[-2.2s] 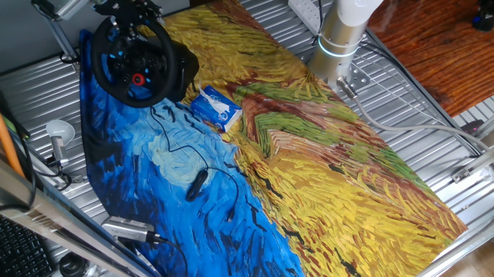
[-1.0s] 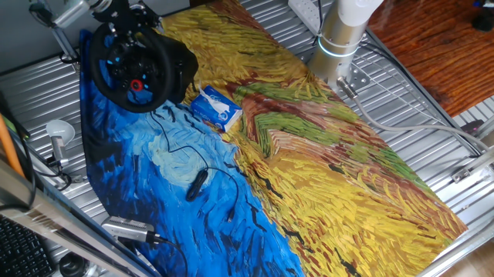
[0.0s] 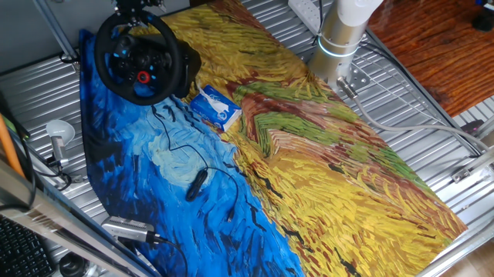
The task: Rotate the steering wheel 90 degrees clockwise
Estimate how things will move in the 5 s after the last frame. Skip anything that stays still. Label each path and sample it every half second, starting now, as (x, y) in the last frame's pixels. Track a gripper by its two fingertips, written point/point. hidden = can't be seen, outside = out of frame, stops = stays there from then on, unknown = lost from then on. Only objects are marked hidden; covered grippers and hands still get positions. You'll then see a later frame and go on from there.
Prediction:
gripper: (163, 18)/(148, 30) (164, 14)/(149, 26) (157, 14)/(142, 27) (152, 14)/(137, 27) (161, 14)/(141, 30) (160, 13)/(139, 30) (161, 14)/(140, 29) (160, 14)/(139, 30) (161, 14)/(140, 30) (166, 13)/(145, 29) (168, 16)/(149, 31)

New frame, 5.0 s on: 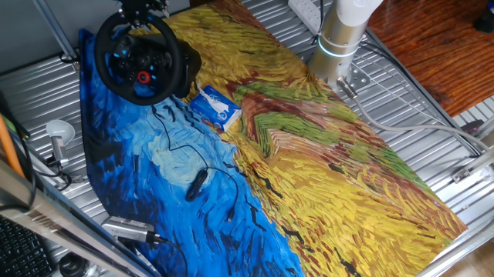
gripper: (167, 18)/(151, 30) (164, 24)/(156, 30) (164, 24)/(156, 30) (165, 26)/(157, 32) (165, 28)/(157, 32) (166, 30)/(158, 34) (166, 31)/(158, 36) (167, 34)/(159, 38) (167, 38)/(159, 41) (167, 40)/(159, 42) (168, 44)/(159, 46)

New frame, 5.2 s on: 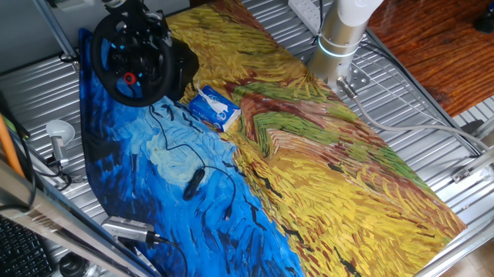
gripper: (168, 45)/(159, 47) (168, 48)/(160, 49) (168, 50)/(160, 51) (169, 53)/(160, 53) (170, 58)/(162, 58) (170, 63)/(162, 62) (171, 66)/(164, 66) (172, 69)/(165, 68) (172, 72)/(165, 70) (171, 76)/(164, 73) (170, 79)/(163, 76)

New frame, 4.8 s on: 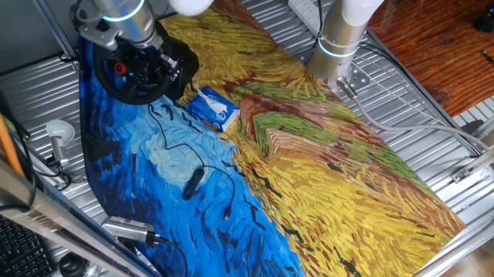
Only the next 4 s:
gripper: (172, 77)/(165, 74) (171, 80)/(164, 77) (167, 84)/(161, 80) (167, 86)/(161, 83) (167, 88)/(161, 84) (166, 88)/(160, 84) (167, 88)/(159, 83) (170, 88)/(155, 79) (173, 70)/(156, 62)

